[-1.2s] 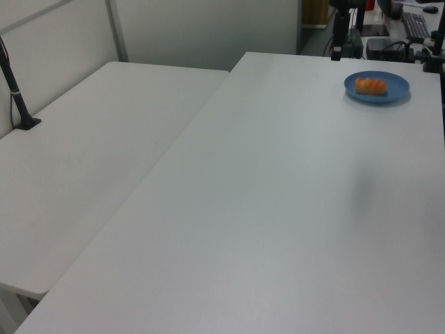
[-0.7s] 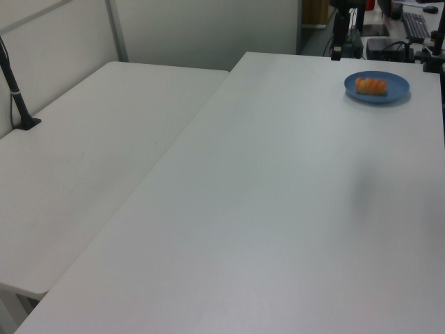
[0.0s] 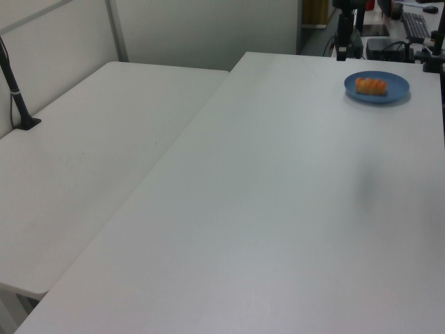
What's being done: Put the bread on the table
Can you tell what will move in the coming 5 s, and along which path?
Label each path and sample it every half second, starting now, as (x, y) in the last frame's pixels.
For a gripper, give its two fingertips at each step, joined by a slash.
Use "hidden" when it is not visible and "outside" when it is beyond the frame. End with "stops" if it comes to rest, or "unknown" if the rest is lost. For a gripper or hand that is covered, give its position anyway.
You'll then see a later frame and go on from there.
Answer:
golden bread roll: (371, 86) (371, 86) (371, 86) (371, 86) (371, 86) (371, 86) (371, 86) (372, 72) (367, 58) (357, 74) (346, 127)
gripper: (342, 49)/(341, 61) (353, 55)/(352, 67) (370, 45)/(368, 57) (372, 49)/(368, 64) (373, 65)/(368, 81) (373, 76)/(370, 87) (372, 83)/(372, 85) (374, 74)/(374, 76) (371, 43)/(371, 45) (351, 68)/(351, 69) (346, 123)/(347, 124)

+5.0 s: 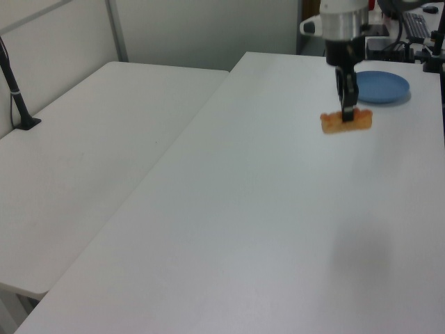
golden bread roll: (346, 121) (343, 192) (342, 249) (342, 271) stops
gripper: (346, 117)/(347, 119) (341, 190)/(341, 192) (342, 249)/(343, 252) (343, 273)/(344, 275) (341, 264)/(346, 286) (341, 251)/(349, 285) (349, 176)/(349, 205) (377, 103)/(369, 128) (382, 53)/(368, 69) (354, 50)/(346, 63) (331, 55)/(331, 68)

